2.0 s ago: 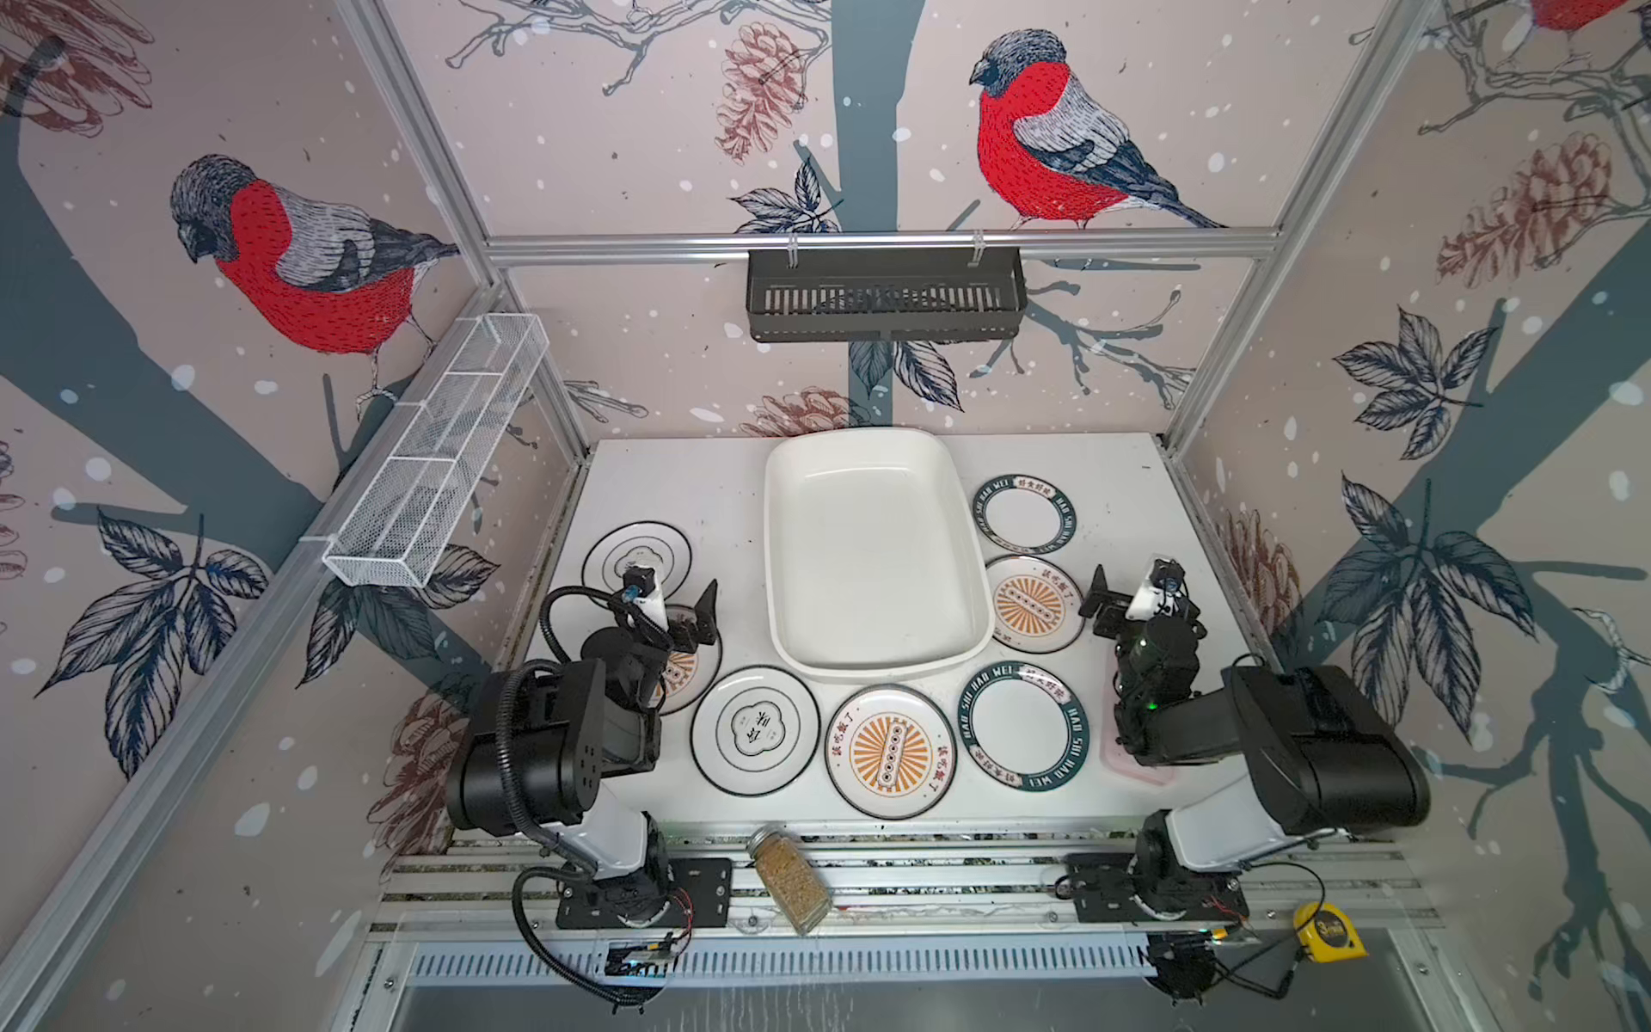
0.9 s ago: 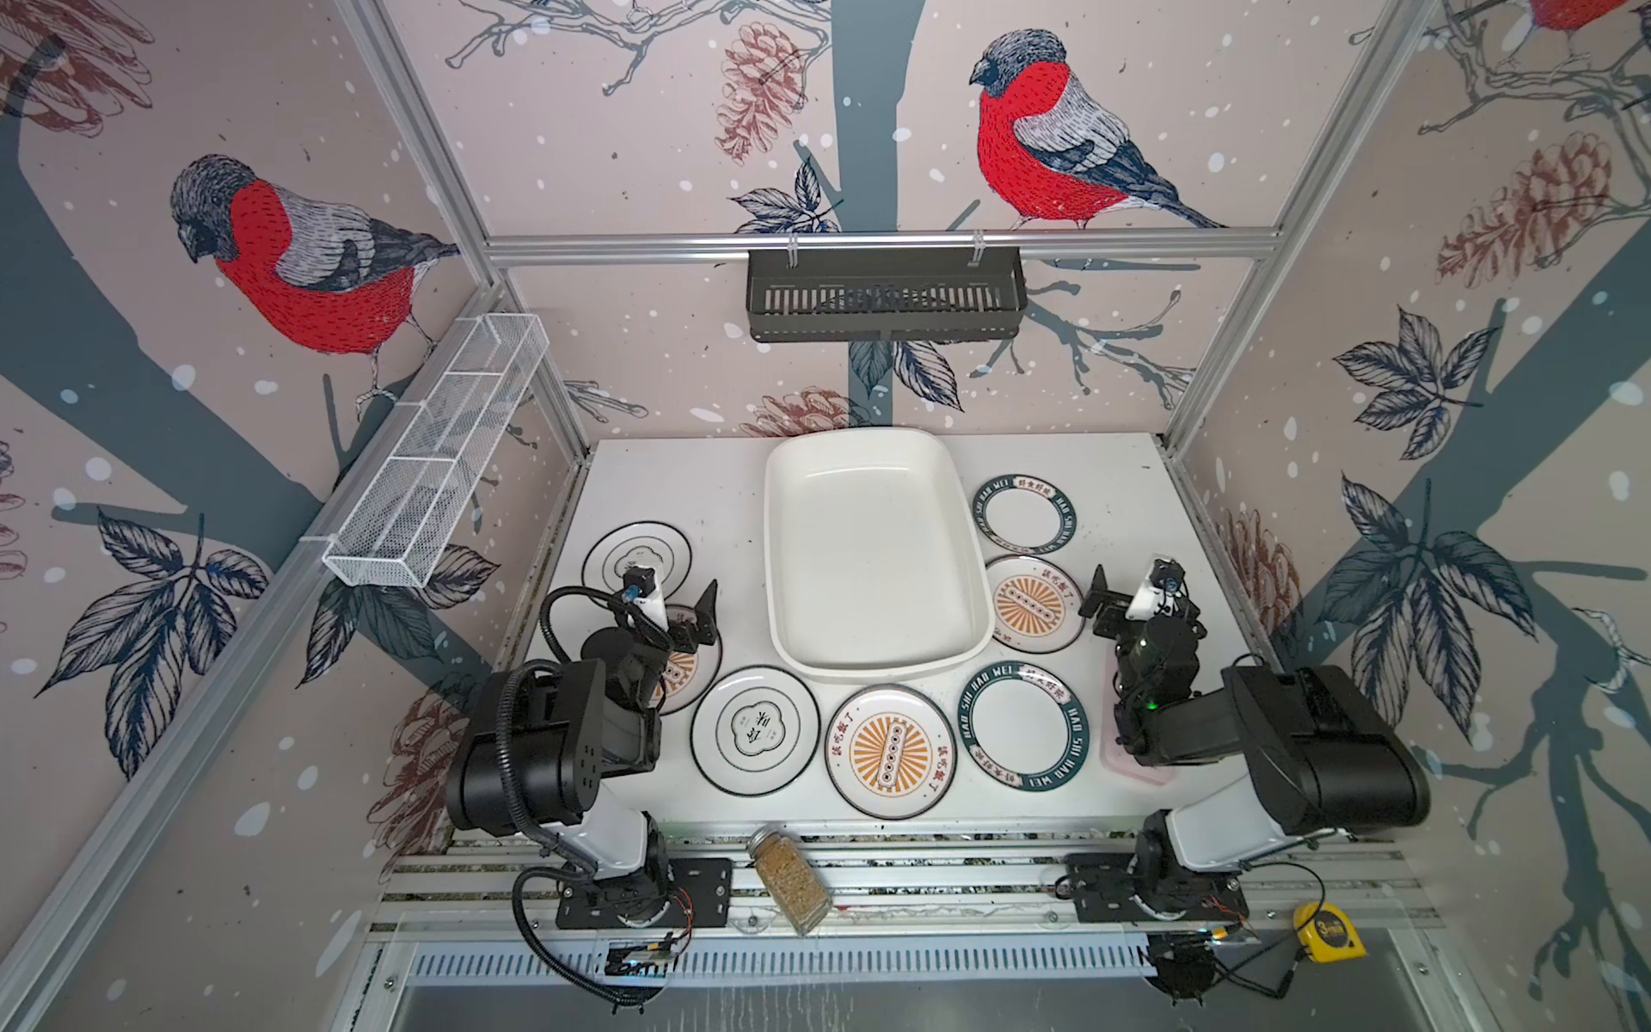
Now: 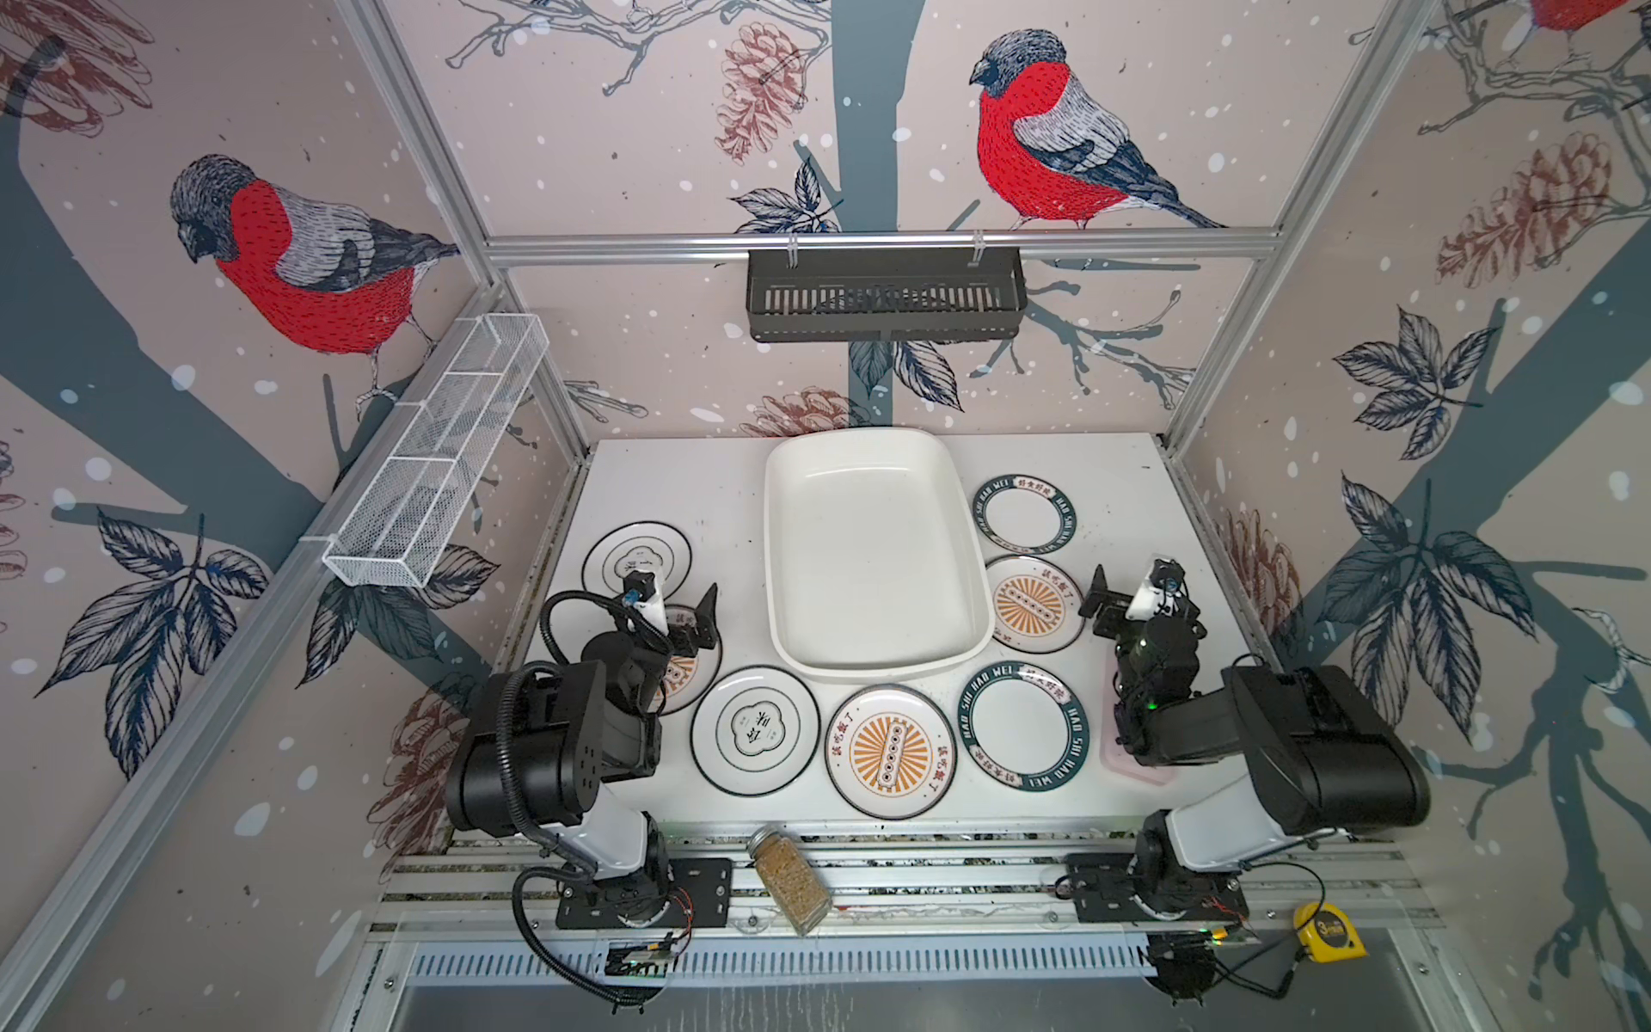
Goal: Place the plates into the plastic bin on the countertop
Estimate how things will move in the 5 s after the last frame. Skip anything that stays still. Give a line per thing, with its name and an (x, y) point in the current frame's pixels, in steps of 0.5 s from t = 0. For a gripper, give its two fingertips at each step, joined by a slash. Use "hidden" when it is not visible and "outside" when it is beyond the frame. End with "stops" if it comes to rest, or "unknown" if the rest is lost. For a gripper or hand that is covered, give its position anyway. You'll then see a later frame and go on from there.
robot's left gripper: (654, 579)/(715, 588) (642, 566)/(707, 575) (638, 504)/(704, 520) (664, 487)/(724, 518) (712, 492)/(764, 525) (710, 509)/(762, 538) (725, 513)/(775, 540) stops
robot's right gripper: (1100, 569)/(1165, 584) (1100, 569)/(1165, 584) (1112, 530)/(1180, 550) (1118, 534)/(1178, 563) (1090, 533)/(1134, 560) (1073, 530)/(1108, 558) (1074, 527)/(1092, 549) (1067, 525)/(1081, 543) (1056, 521)/(1063, 532) (1064, 531)/(1065, 533) (1069, 532)/(1070, 534)

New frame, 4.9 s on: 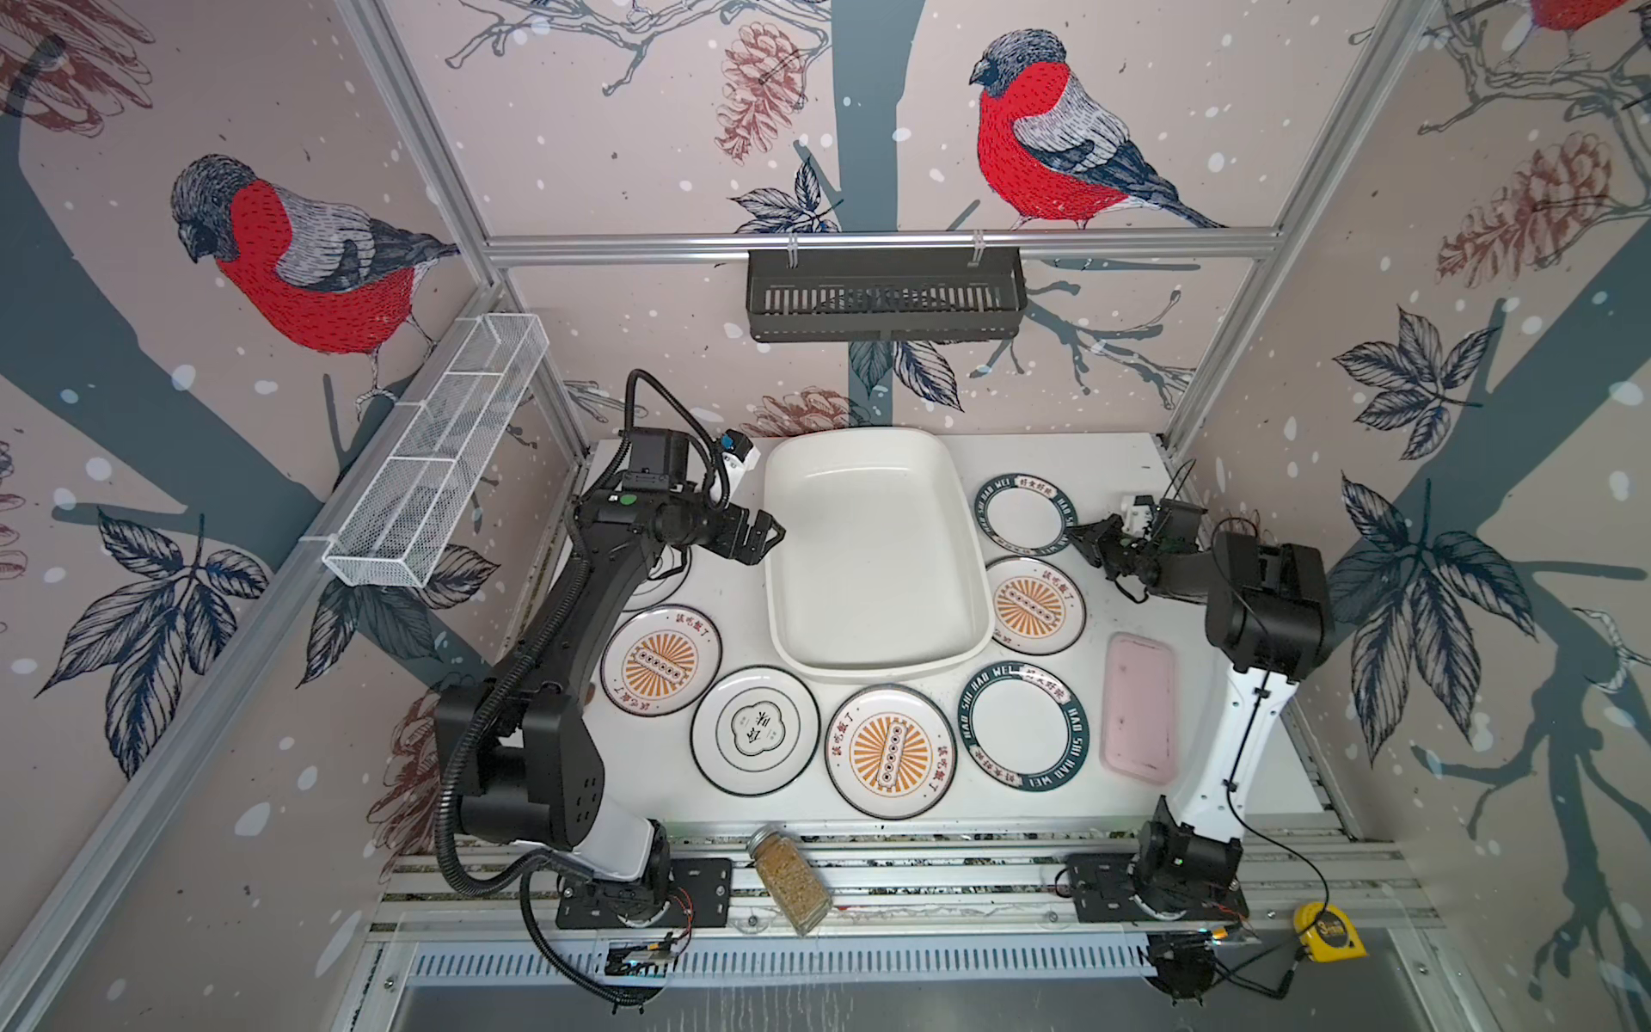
small green-rimmed plate: (1027, 513) (1040, 501) (1053, 483) (1013, 472) (959, 468) (905, 485) (852, 502) (838, 511) stops
robot's right gripper: (1066, 532)/(1067, 533) (1081, 521)/(1082, 522) (1096, 505)/(1097, 506) (1092, 484)/(1093, 486) (1000, 472)/(1001, 473) (907, 495)/(908, 496) (881, 506)/(882, 507) (877, 512)/(878, 513) (876, 511)/(883, 517) (876, 506)/(894, 517) (879, 495)/(899, 506)

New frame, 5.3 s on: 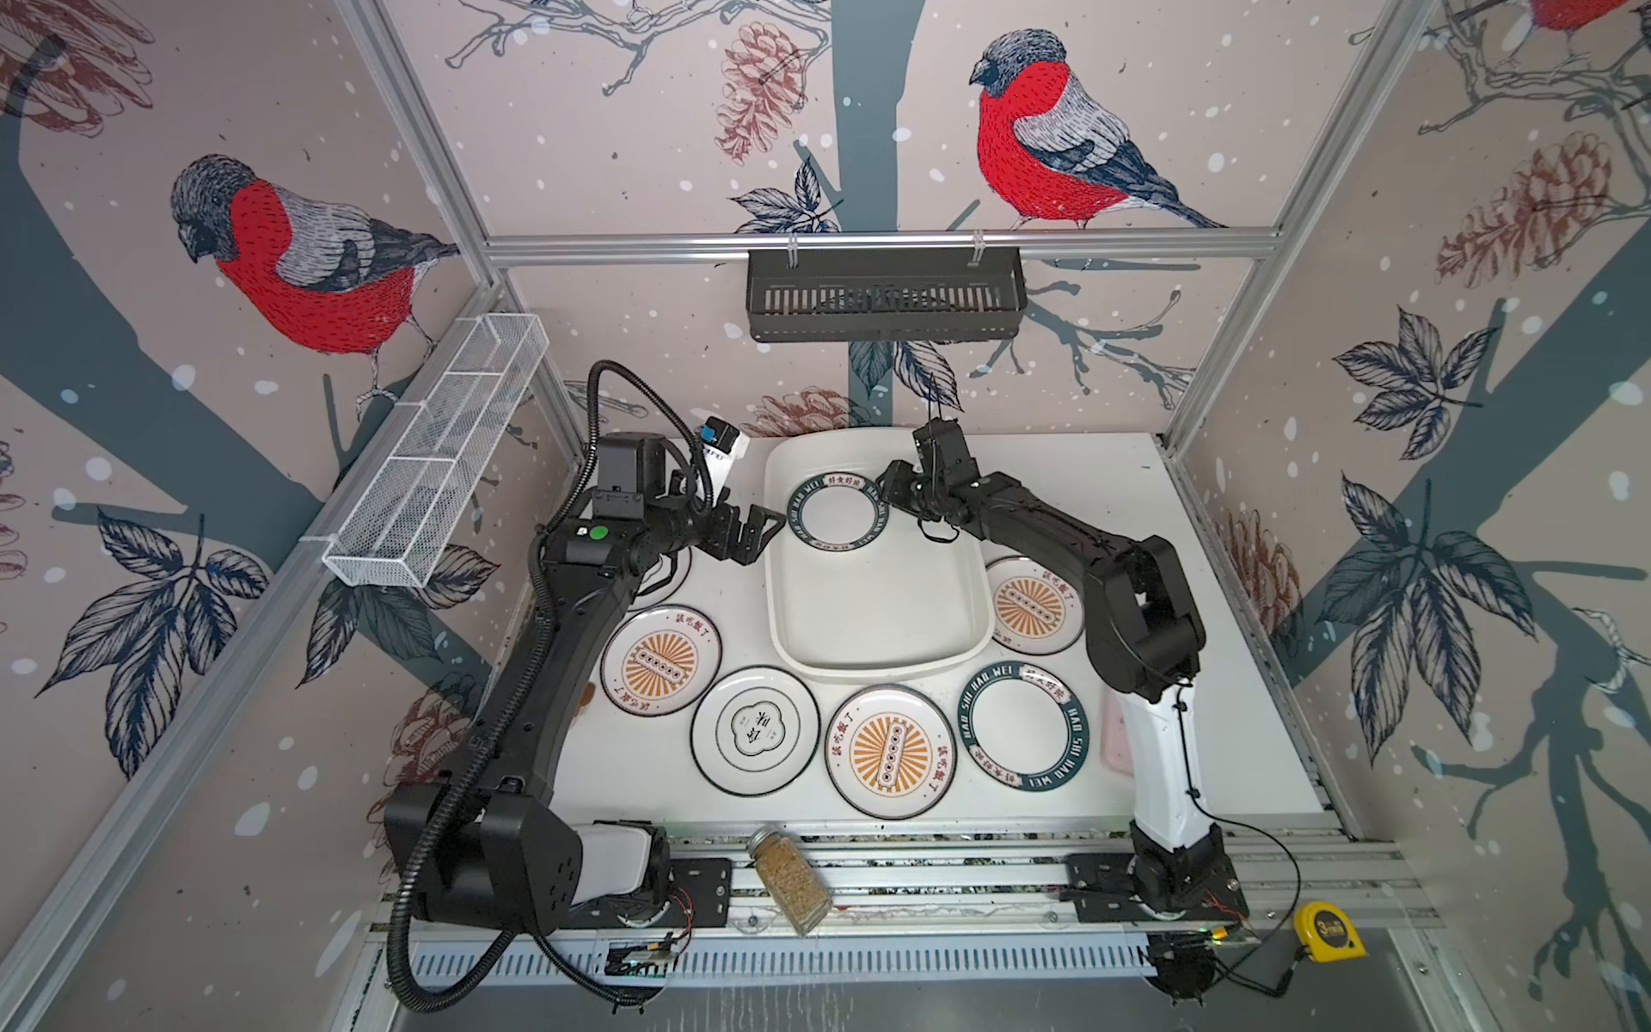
robot's left gripper: (730, 493)/(783, 520) (730, 490)/(783, 519) (732, 495)/(784, 526) (745, 505)/(793, 537) (763, 512)/(806, 547) stops
robot's right gripper: (876, 482)/(898, 492) (918, 503)/(944, 512) (1034, 518)/(1058, 535) (1087, 566)/(1107, 586) (1068, 621)/(1088, 642) (1061, 635)/(1079, 654) (1052, 636)/(1065, 651) (1054, 624)/(1063, 636) (1061, 606)/(1068, 617) (1063, 598)/(1067, 605) (1064, 591)/(1065, 592)

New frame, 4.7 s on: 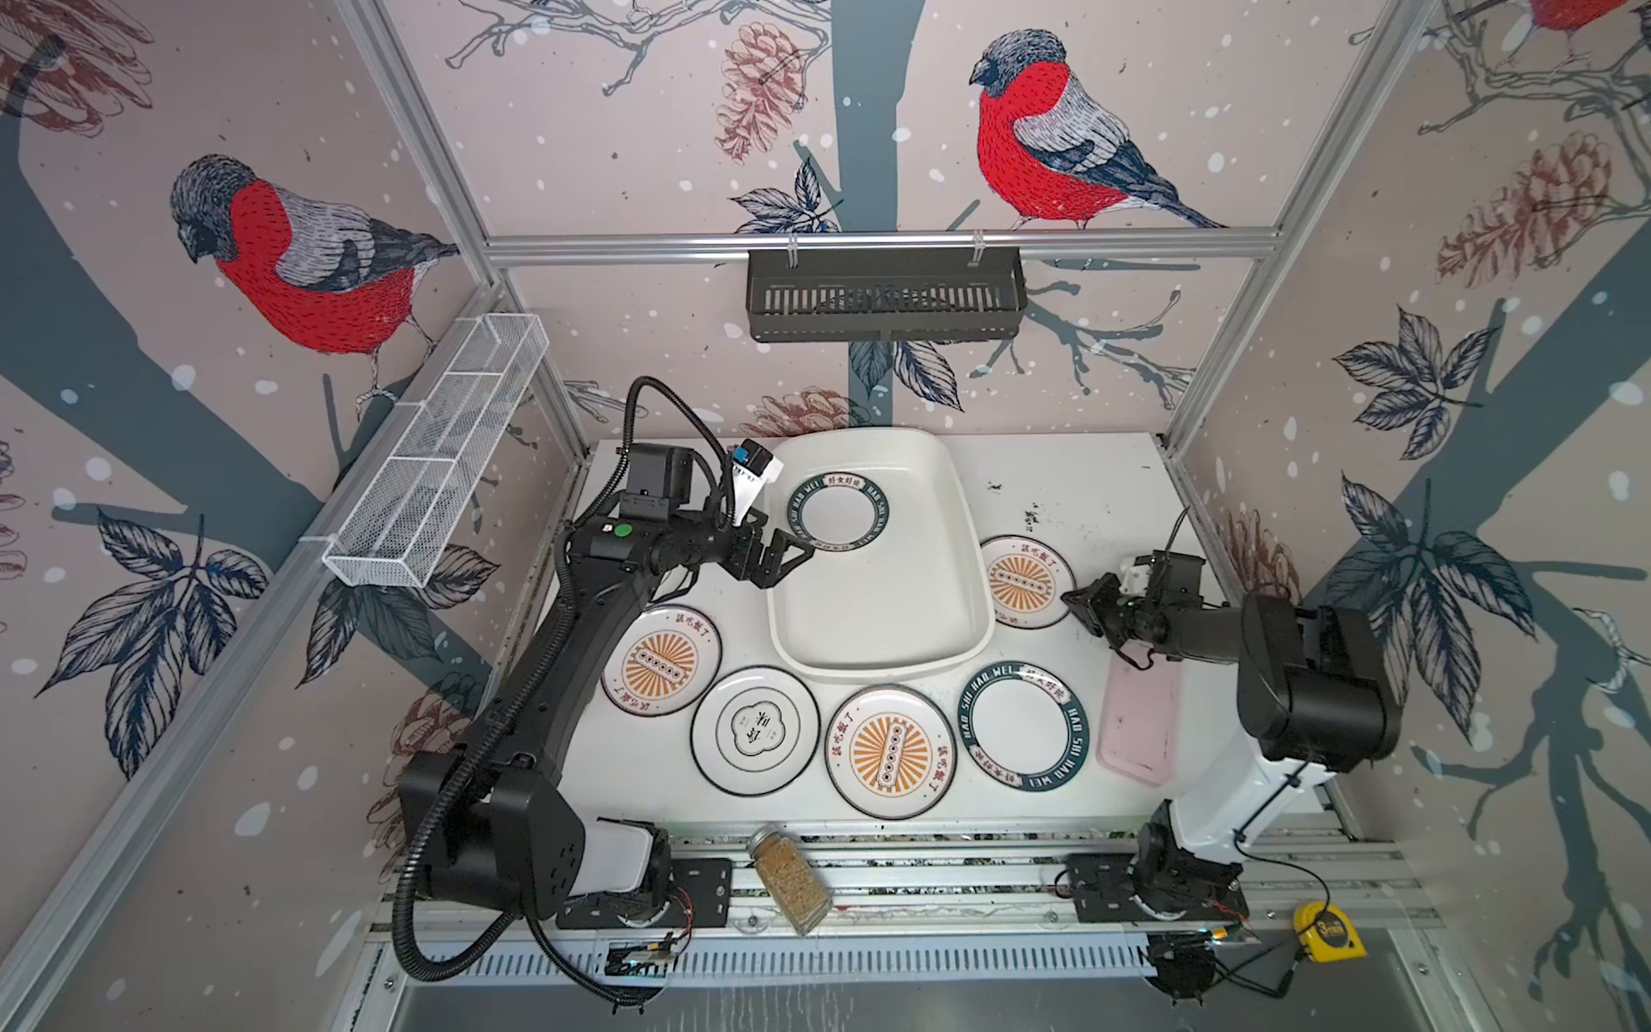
orange sunburst plate: (1024, 580) (1027, 568) (1054, 539) (1065, 513) (1013, 501) (918, 497) (860, 503) (848, 503) stops
robot's right gripper: (1064, 598)/(1067, 604) (1067, 588)/(1068, 590) (1097, 557)/(1098, 558) (1127, 530)/(1128, 531) (1068, 504)/(1070, 505) (963, 500)/(965, 501) (902, 505)/(903, 506) (886, 500)/(887, 501) (883, 506)/(884, 507) (881, 508)/(885, 511) (883, 516)/(889, 521)

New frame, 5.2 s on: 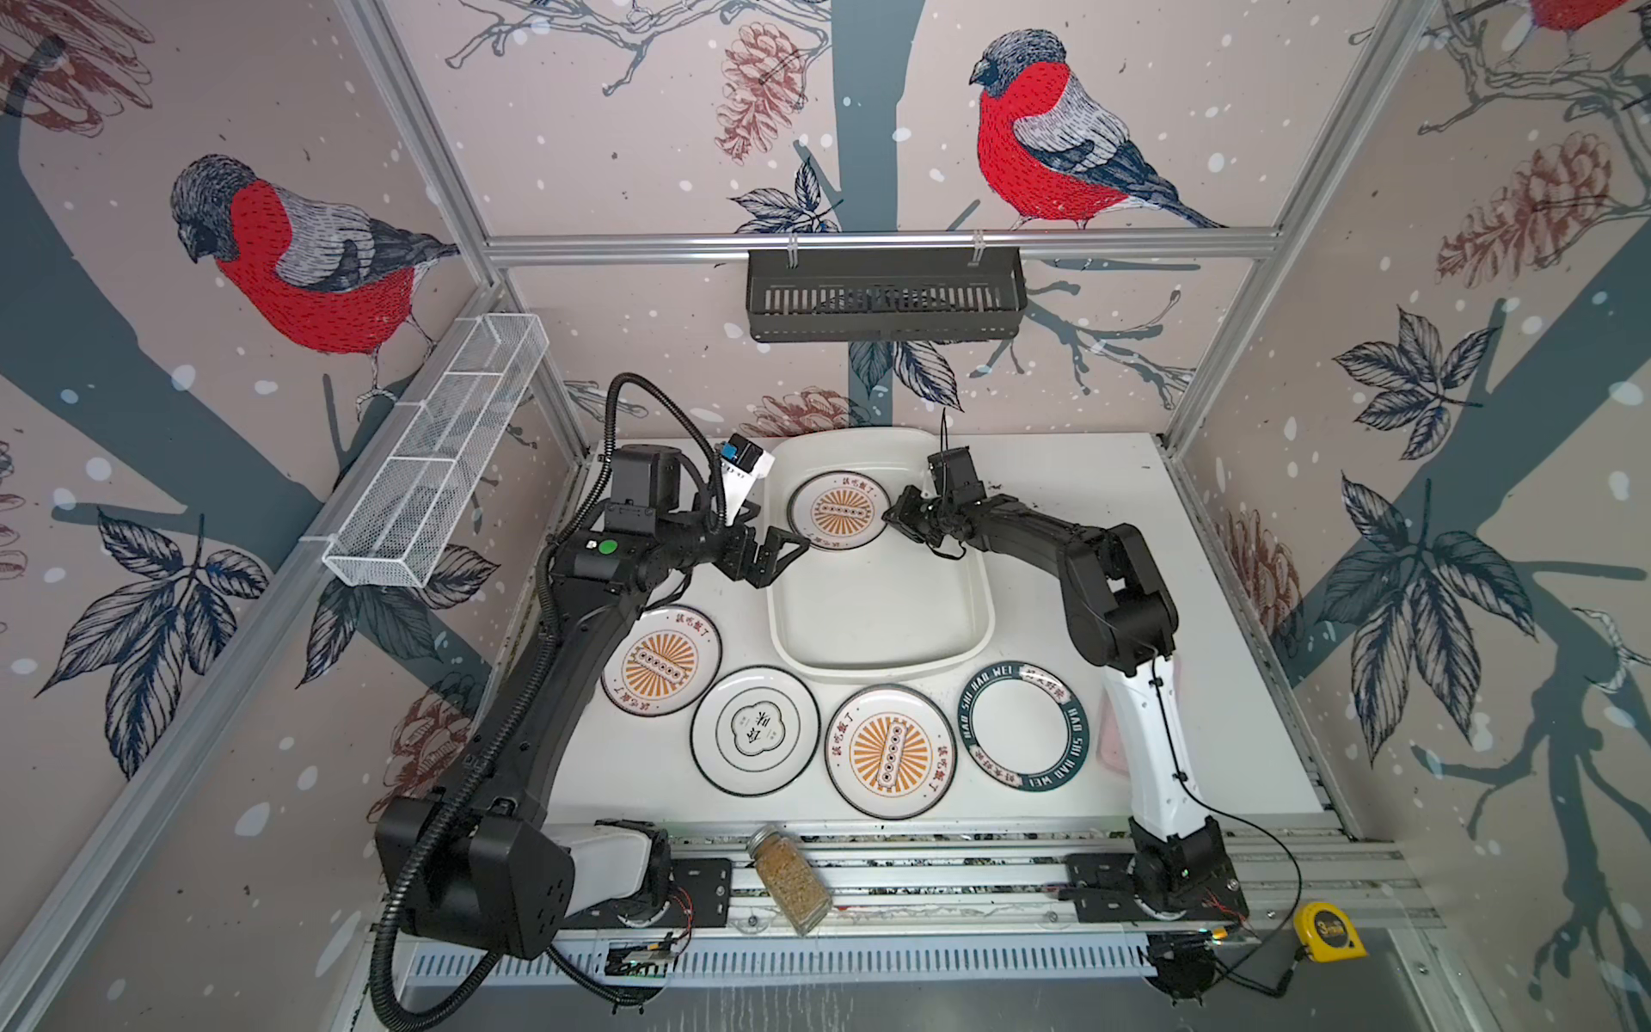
robot's right gripper: (881, 515)/(888, 520) (877, 513)/(884, 518) (897, 468)/(907, 473) (968, 503)/(993, 507) (1007, 573)/(1074, 583) (1063, 589)/(1131, 609) (1022, 633)/(1071, 647) (995, 718)/(1032, 727) (979, 777)/(1011, 784) stops

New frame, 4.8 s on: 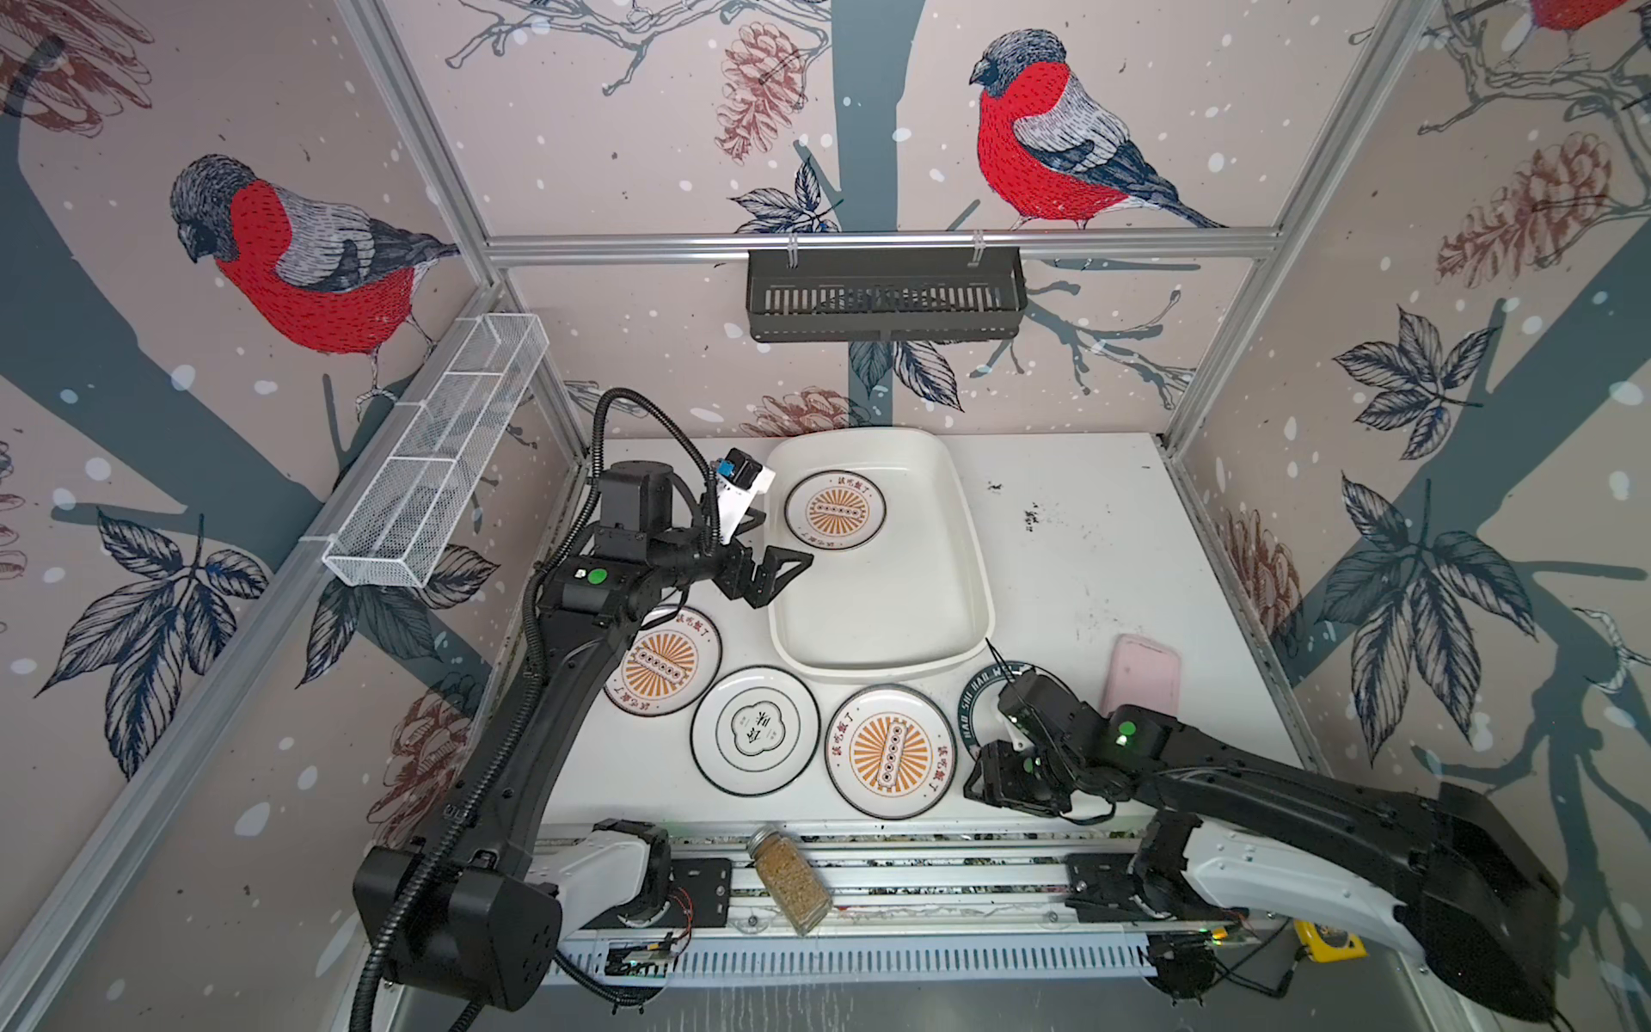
large green-rimmed plate: (1022, 725) (1028, 702) (1032, 678) (1031, 655) (1028, 613) (1024, 578) (1023, 562) stops
robot's right gripper: (967, 791)/(999, 799) (979, 765)/(1012, 775) (993, 734)/(1027, 746) (1002, 718)/(1036, 730) (1006, 672)/(1039, 686) (1012, 612)/(1042, 627) (1043, 614)/(1073, 634) (1066, 587)/(1085, 609) (1068, 576)/(1081, 593) (1062, 569)/(1069, 580) (1064, 573)/(1067, 577)

